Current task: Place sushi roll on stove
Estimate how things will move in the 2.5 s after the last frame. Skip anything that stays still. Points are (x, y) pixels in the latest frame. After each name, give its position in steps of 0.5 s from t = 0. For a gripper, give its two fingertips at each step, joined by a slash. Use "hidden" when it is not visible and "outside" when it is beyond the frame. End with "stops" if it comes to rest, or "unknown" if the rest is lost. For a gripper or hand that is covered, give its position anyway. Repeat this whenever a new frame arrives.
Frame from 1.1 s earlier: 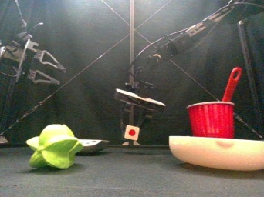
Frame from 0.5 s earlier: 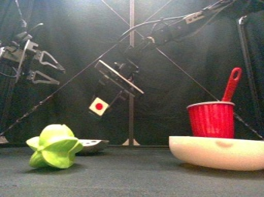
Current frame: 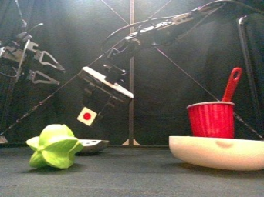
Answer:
sushi roll with red center: (88, 117) (87, 125) (89, 131) (90, 131) stops
right gripper: (82, 116)/(94, 123) (81, 125)/(94, 131) (83, 132)/(97, 136) (84, 132)/(98, 136) (82, 132)/(101, 137) (78, 131)/(104, 138)

